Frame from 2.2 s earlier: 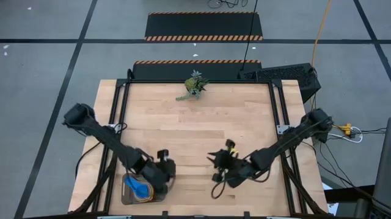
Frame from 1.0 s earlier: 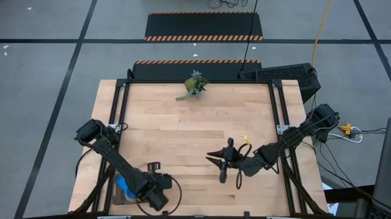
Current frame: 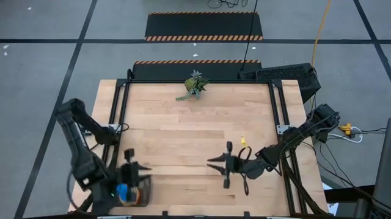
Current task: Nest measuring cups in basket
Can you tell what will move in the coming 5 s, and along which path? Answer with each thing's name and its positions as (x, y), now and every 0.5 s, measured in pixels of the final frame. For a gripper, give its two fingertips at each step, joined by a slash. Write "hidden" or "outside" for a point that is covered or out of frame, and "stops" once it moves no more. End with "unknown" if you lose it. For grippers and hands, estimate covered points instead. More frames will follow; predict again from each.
robot's left gripper: (153, 170)/(154, 175) (152, 135)/(154, 139) (163, 128)/(163, 132) (165, 124)/(165, 128) (163, 127)/(163, 131) (162, 128)/(162, 131) (157, 130)/(157, 130) (153, 127)/(153, 127) stops
robot's right gripper: (207, 163)/(208, 160) (216, 162)/(216, 161) (233, 141)/(233, 141) (238, 137)/(238, 137) (238, 137)/(238, 137) (239, 140)/(239, 140) (243, 136)/(243, 136) (248, 136)/(248, 136) (246, 131)/(246, 131) stops

